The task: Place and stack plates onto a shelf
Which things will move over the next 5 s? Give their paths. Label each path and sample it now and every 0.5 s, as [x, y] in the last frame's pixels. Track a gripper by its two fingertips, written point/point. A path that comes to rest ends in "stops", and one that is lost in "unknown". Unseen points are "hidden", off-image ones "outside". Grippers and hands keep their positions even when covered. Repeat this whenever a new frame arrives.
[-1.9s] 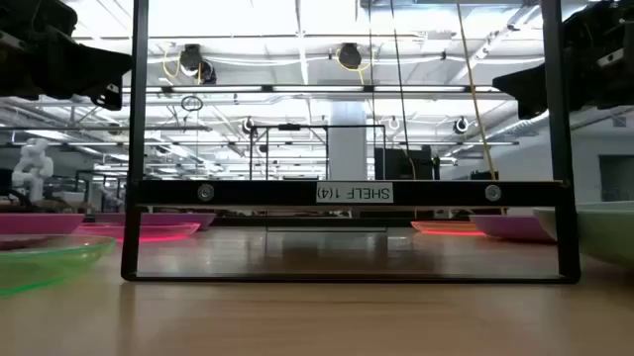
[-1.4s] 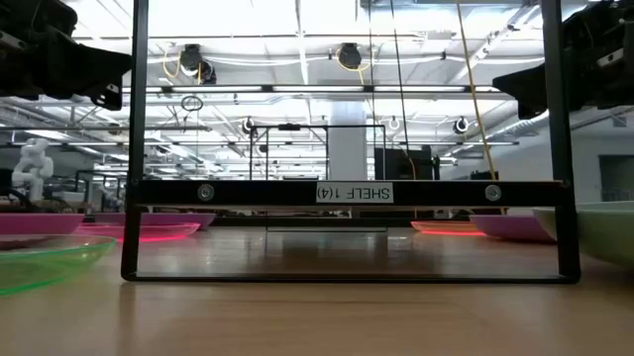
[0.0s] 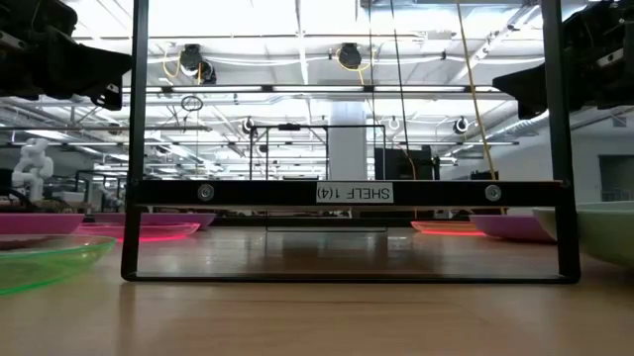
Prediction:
robot's left gripper: [130, 61]/[130, 61] [130, 61]/[130, 61] [130, 61]/[130, 61] [130, 61]/[130, 60] [130, 60]/[130, 60] [131, 61]/[131, 61] [132, 57]/[131, 56] [131, 57]/[131, 57] [132, 58]/[131, 57] [136, 61]/[136, 61] [143, 48]/[143, 47]
robot's right gripper: [498, 95]/[498, 95] [498, 95]/[498, 95] [498, 95]/[498, 95] [498, 95]/[498, 95] [498, 95]/[498, 95] [497, 93]/[497, 93] [493, 50]/[493, 50] [472, 1]/[472, 1] outside [458, 23]/[458, 23] [460, 68]/[460, 68]

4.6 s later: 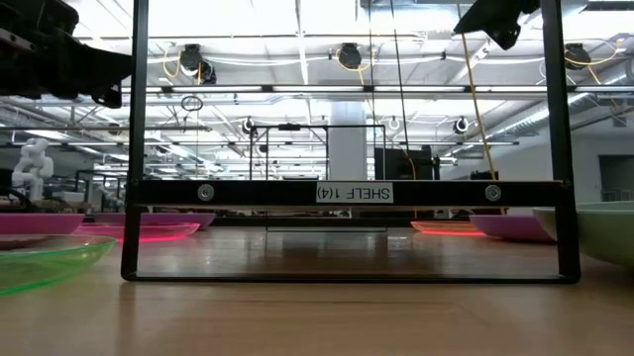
robot's left gripper: [138, 63]/[138, 62] [144, 41]/[144, 41] [165, 3]/[165, 2] outside [206, 19]/[205, 18] [219, 47]/[219, 47] [220, 49]/[220, 49] [220, 49]/[220, 49] [220, 49]/[220, 49] [226, 40]/[226, 40] [226, 40]/[226, 40]
robot's right gripper: [457, 29]/[457, 29] [461, 77]/[461, 77] [477, 119]/[477, 119] [489, 143]/[489, 143] [502, 140]/[502, 140] [500, 156]/[500, 156] [511, 182]/[511, 182] [494, 186]/[497, 187] [493, 187]/[501, 188] [499, 206]/[506, 205] [518, 228]/[524, 226]

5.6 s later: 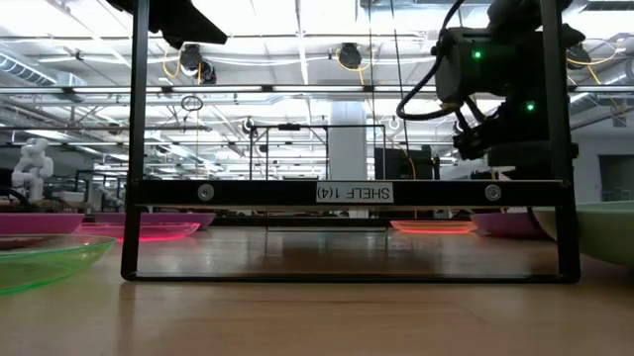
purple plate: [536, 225] [538, 202] [540, 179] [497, 154] [443, 130] [390, 103] [352, 76] [347, 73] [346, 72] [348, 75] [343, 83]
robot's left gripper: [226, 40]/[226, 40] [225, 41]/[225, 41] [225, 41]/[225, 41] [225, 41]/[225, 41] [225, 40]/[225, 40] [222, 34]/[222, 33] [239, 14]/[236, 8] [258, 11]/[256, 5] outside [227, 8]/outside [257, 38]/[236, 51]
robot's right gripper: [540, 225]/[540, 225] [520, 183]/[520, 183] [519, 155]/[519, 155] [499, 141]/[499, 141] [461, 113]/[460, 113] [433, 99]/[433, 99] [409, 81]/[409, 81] [410, 82]/[409, 82] [410, 82]/[410, 82] [412, 82]/[412, 82] [424, 103]/[424, 103]

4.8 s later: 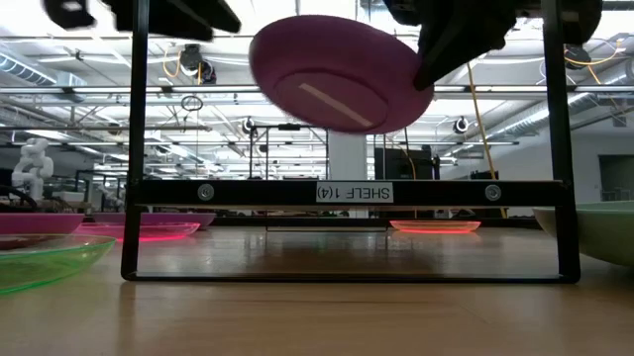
purple plate: [342, 74] [344, 97] [338, 93] [326, 75] [321, 59] [335, 70] [330, 87] [342, 95] [358, 118] [372, 145] [351, 134]
robot's left gripper: [242, 28]/[218, 38] [268, 67]/[248, 83] [265, 80]/[255, 87] [263, 80]/[255, 86] [249, 64]/[245, 67] [240, 91]/[235, 94] [224, 101]/[218, 104] [229, 128]/[222, 131] [241, 126]/[212, 137] [246, 131]/[216, 143] [223, 170]/[193, 182]
robot's right gripper: [416, 84]/[416, 84] [422, 107]/[422, 107] [420, 102]/[420, 102] [404, 83]/[387, 79] outside outside outside outside outside outside outside

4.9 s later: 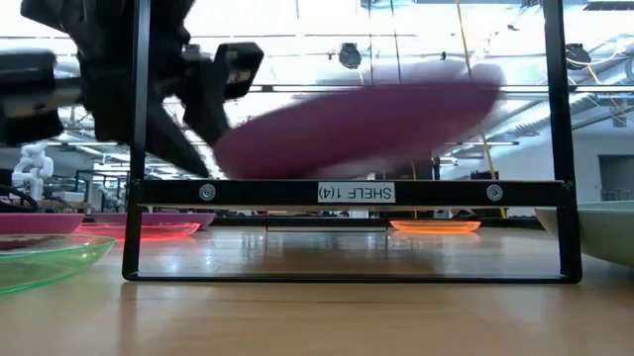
purple plate: [357, 131] [329, 149] [343, 151] stops
robot's left gripper: [230, 162]/[201, 174] [230, 168]/[203, 180] [239, 157]/[214, 171] [229, 134]/[206, 147] [221, 49]/[201, 54] [231, 29]/[218, 33] [228, 36]/[217, 37] [227, 40]/[216, 41] [246, 30]/[240, 31] [241, 40]/[236, 39] [231, 58]/[226, 58]
robot's right gripper: outside outside outside outside outside [452, 39]/[449, 52] [450, 71]/[448, 74] [439, 130]/[439, 121] [463, 189]/[458, 178] [446, 196]/[443, 187] [450, 223]/[447, 212]

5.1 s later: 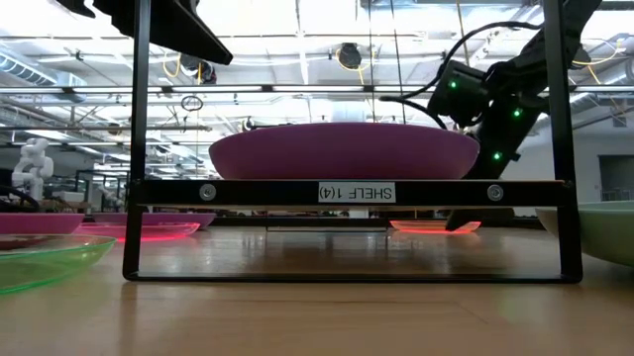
translucent pink plate: [135, 231] [135, 231] [135, 231] [135, 231] [129, 231] [123, 231] [121, 231] [118, 231] [115, 230] [118, 229] [122, 223]
robot's left gripper: [231, 59]/[225, 58] [209, 119]/[207, 120] [177, 170]/[178, 171] [173, 201]/[175, 204] [180, 216]/[184, 220] [182, 232]/[188, 236] [163, 217]/[168, 223] [149, 229]/[155, 236] [152, 230]/[155, 234] stops

